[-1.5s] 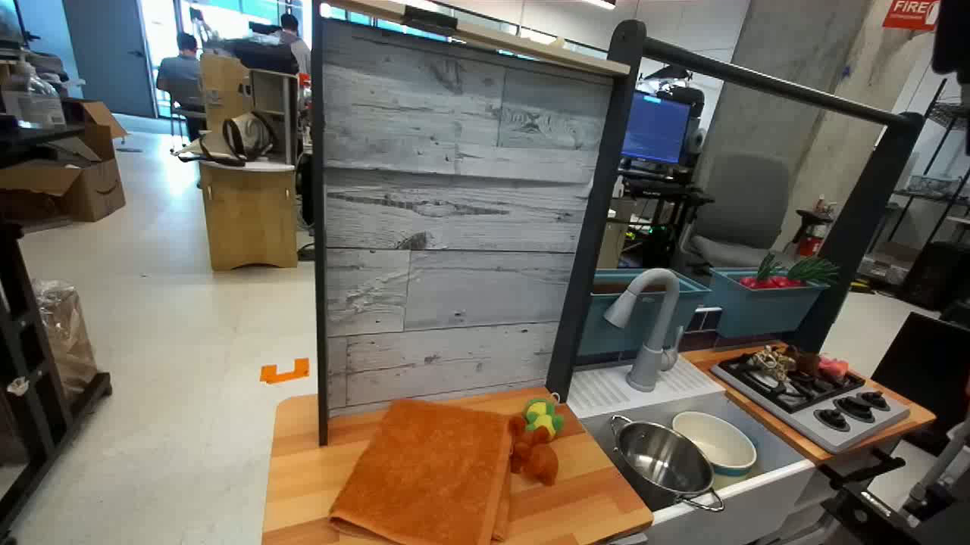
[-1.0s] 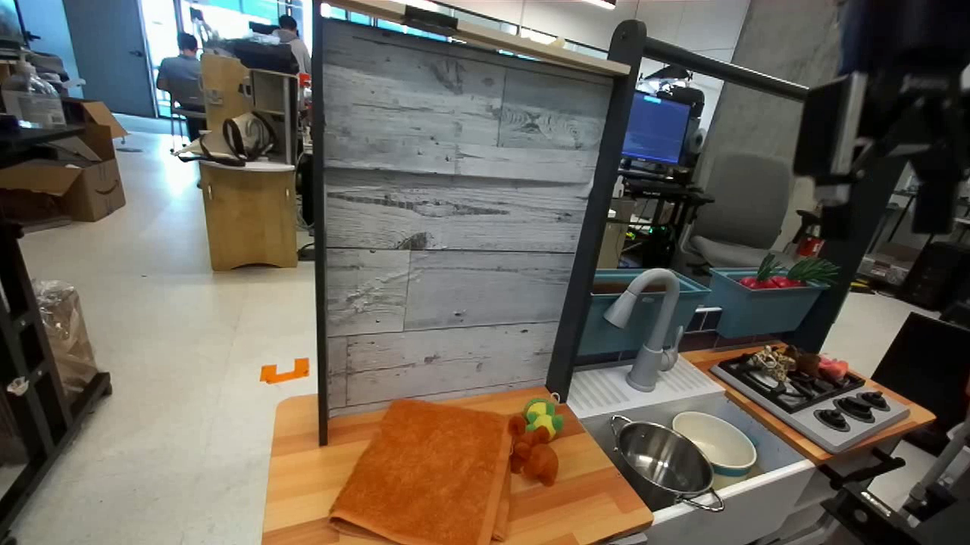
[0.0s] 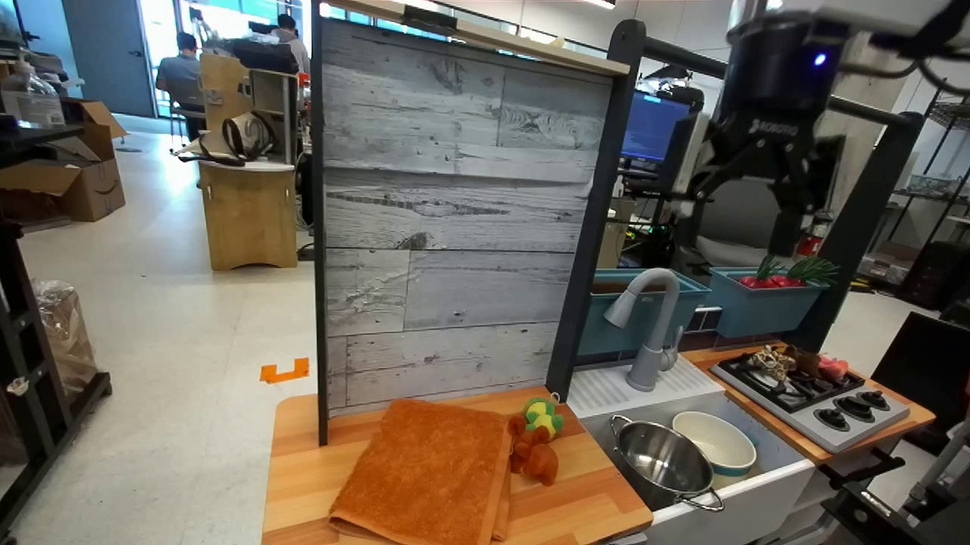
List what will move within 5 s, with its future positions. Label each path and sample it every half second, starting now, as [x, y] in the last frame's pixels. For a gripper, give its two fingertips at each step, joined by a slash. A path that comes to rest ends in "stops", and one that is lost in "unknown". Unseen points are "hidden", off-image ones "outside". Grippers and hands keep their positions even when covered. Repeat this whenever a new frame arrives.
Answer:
brown plush toy: [532, 453] [532, 453] [532, 453] [525, 452] [514, 451] [502, 450] [505, 451] [527, 451] [584, 442] [652, 434] [685, 445]
orange towel: [429, 475] [429, 475] [429, 475] [422, 476] [411, 477] [399, 478] stops
gripper: [774, 256]/[687, 249] [716, 361]/[633, 364] [673, 352]/[598, 347] [621, 433]/[554, 431] [573, 435]/[508, 433] [556, 413]/[491, 411] [546, 438]/[484, 436] [534, 443]/[511, 441] [577, 430]/[575, 429] [654, 431]/[651, 431] [689, 438]/[687, 437]

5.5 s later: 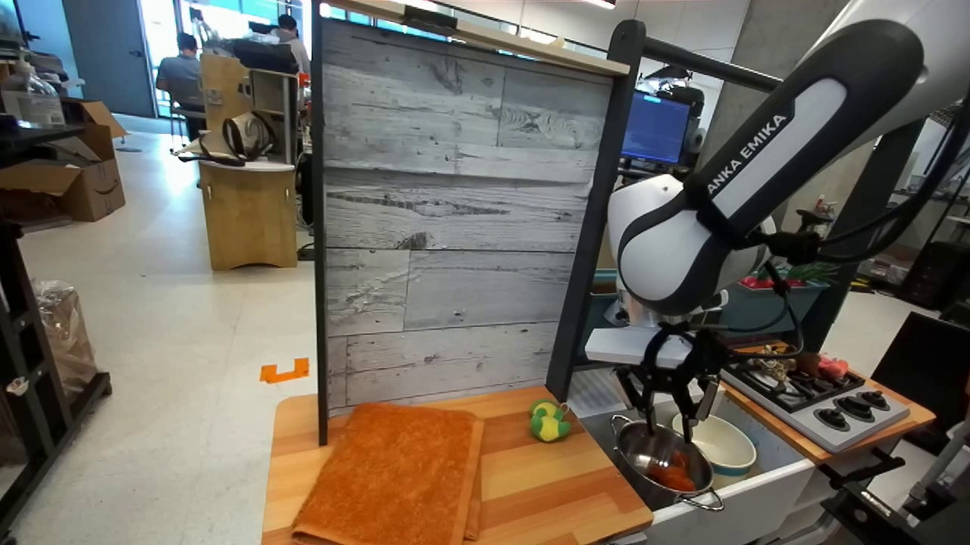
green and yellow plush turtle: [549, 422] [549, 422] [549, 422] [549, 422] [549, 422] [566, 422] [622, 421] [685, 415] [684, 440] [646, 466] [646, 466]
gripper: [688, 437]/[656, 432] [643, 387]/[578, 375] [606, 391]/[543, 386] [571, 421]/[511, 414] [568, 430]/[524, 424] [557, 427]/[545, 426] [628, 421]/[618, 422] [701, 427]/[690, 428] [702, 442]/[683, 443] [662, 392]/[601, 391] [623, 361]/[543, 356]

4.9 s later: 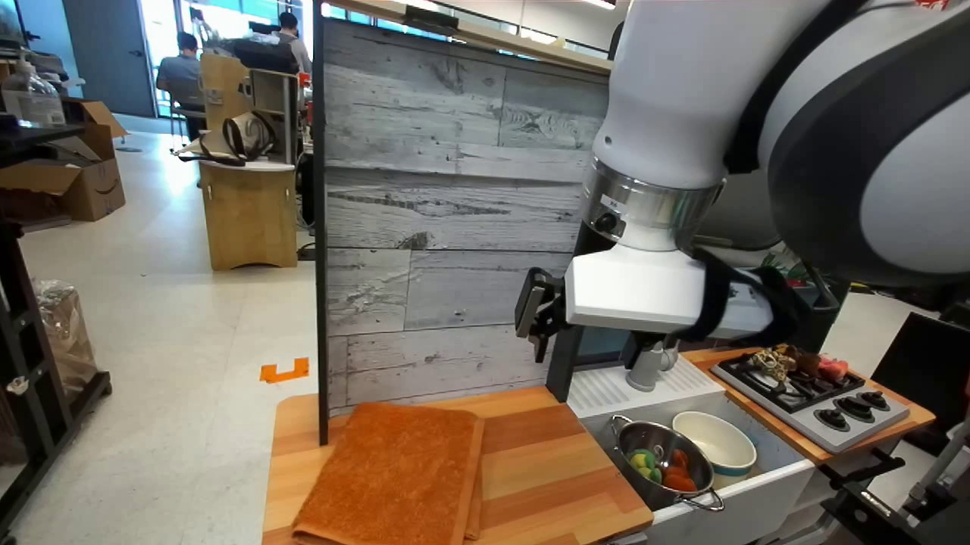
orange towel: [396, 478] [396, 478] [396, 478] [396, 478] [396, 478] [396, 478] [396, 478] [398, 481] [432, 483] [487, 479] [506, 478]
gripper: [621, 359]/[541, 354] [603, 361]/[529, 357] [549, 381]/[475, 373] [518, 413]/[444, 405] [533, 454]/[452, 453] [502, 466]/[426, 458] [412, 468]/[334, 441] [439, 476]/[368, 453] [448, 485]/[379, 464] [555, 484]/[492, 463] [521, 492]/[458, 461]

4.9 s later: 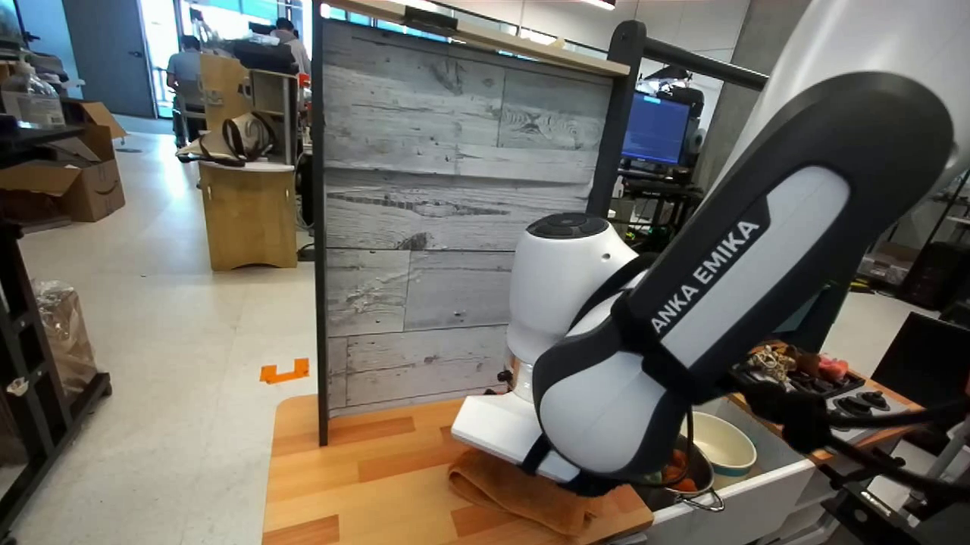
orange towel: [538, 471] [419, 498] [443, 495] [534, 478] [541, 468] [547, 459] [531, 458] [364, 509] hidden hidden hidden
gripper: [559, 481]/[496, 456] [427, 531]/[361, 483] [527, 481]/[478, 437] [561, 506]/[504, 467] [449, 543]/[383, 499] [549, 488]/[496, 453] [568, 469]/[514, 438] [418, 522]/[354, 484] [477, 491]/[420, 458] [533, 480]/[473, 457] outside

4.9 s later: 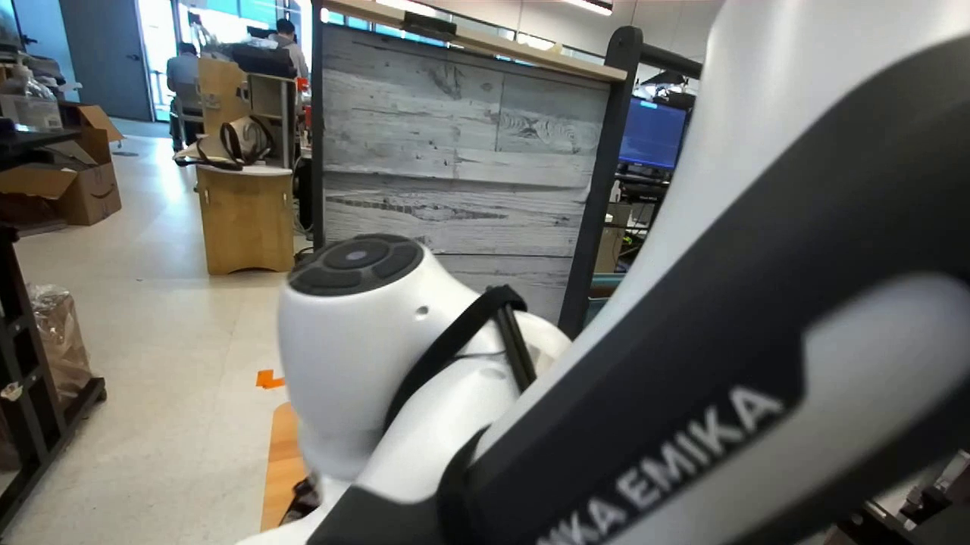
orange towel: hidden hidden [584, 525] [505, 521] [531, 481] [537, 459] [427, 492] [405, 490] [474, 467] hidden [485, 507]
gripper: outside outside/[386, 543] [631, 511]/[557, 502] [546, 533]/[468, 518] [512, 509]/[445, 484] [599, 460]/[545, 433] [475, 503]/[410, 472] [452, 487]/[390, 453] [554, 457]/[501, 428] [426, 538]/[350, 509] [474, 521]/[403, 495]

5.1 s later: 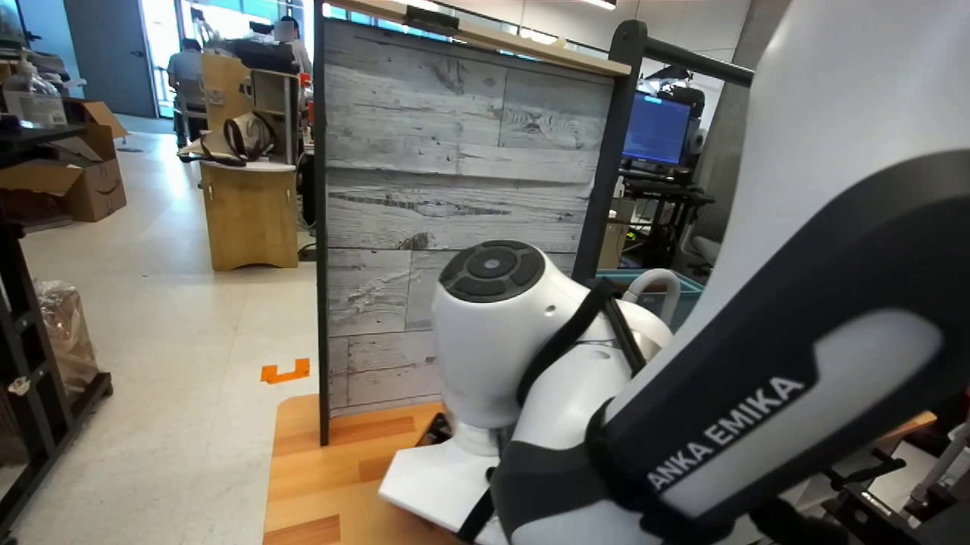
orange towel: [485, 507] [563, 475] hidden [453, 500] [520, 461] [502, 458] stops
gripper: [520, 497]/[455, 471] [603, 469]/[542, 446] [468, 542]/[389, 516] [523, 479]/[465, 442] [531, 456]/[472, 421] [460, 402]/[383, 358] [559, 355]/[477, 321] [704, 442]/[622, 420] [701, 444]/[620, 424] [823, 354]/[735, 365] [904, 321]/[808, 327]

